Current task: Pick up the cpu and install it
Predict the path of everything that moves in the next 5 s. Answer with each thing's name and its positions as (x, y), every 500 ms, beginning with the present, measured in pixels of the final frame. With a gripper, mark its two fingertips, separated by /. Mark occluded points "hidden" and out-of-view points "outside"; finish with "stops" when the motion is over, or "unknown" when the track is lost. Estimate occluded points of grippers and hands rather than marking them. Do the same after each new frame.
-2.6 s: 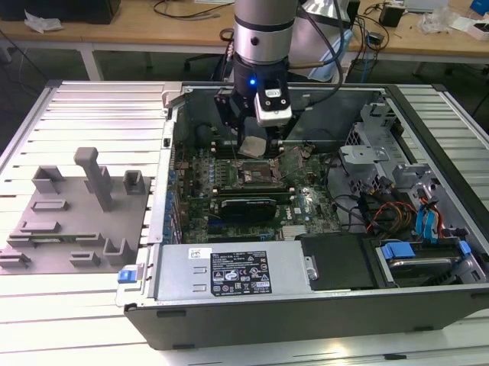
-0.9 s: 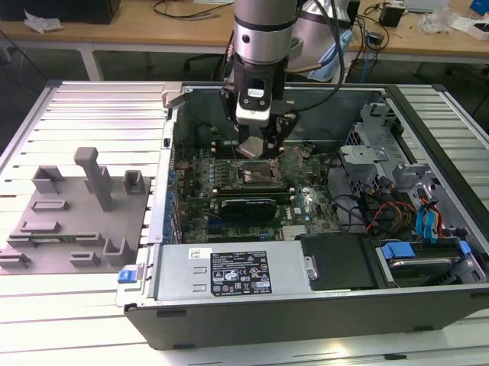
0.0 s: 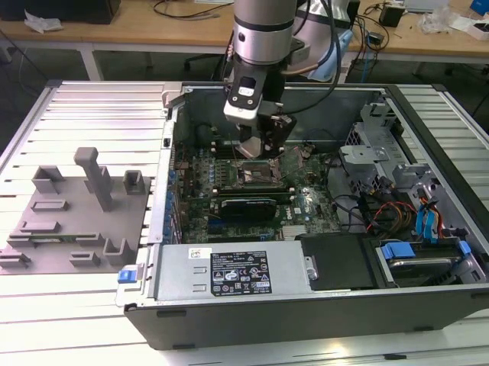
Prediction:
square silver CPU: (251, 148) (251, 148) (251, 149) (251, 149) (251, 149) (251, 150) (251, 151) (251, 153) (251, 157) (251, 160) (251, 162)
gripper: (264, 157)/(247, 144) (263, 158)/(248, 144) (262, 159)/(249, 144) (261, 160)/(250, 144) (259, 161)/(251, 144) (258, 161)/(252, 144) (258, 162)/(252, 145) (258, 165)/(252, 148) (257, 168)/(252, 151) (257, 171)/(251, 154) (256, 174)/(251, 157)

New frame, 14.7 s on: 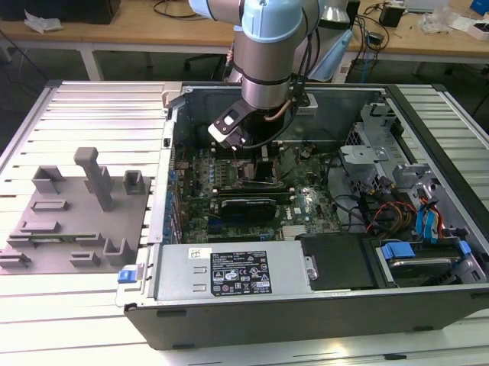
gripper: (259, 182)/(257, 167) (259, 182)/(257, 167) (260, 183)/(257, 165) (260, 183)/(257, 165) (260, 178)/(257, 160) (261, 177)/(258, 159) (260, 173)/(258, 165) stops

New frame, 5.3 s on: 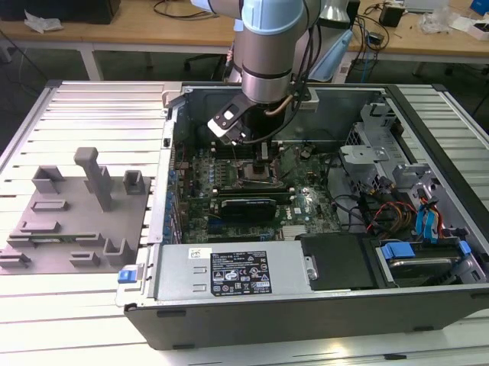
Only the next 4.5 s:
gripper: (258, 172)/(258, 171) (258, 172)/(258, 172) (258, 173)/(258, 173) (258, 173)/(258, 172) (259, 168)/(259, 168) (260, 159)/(260, 159) stops

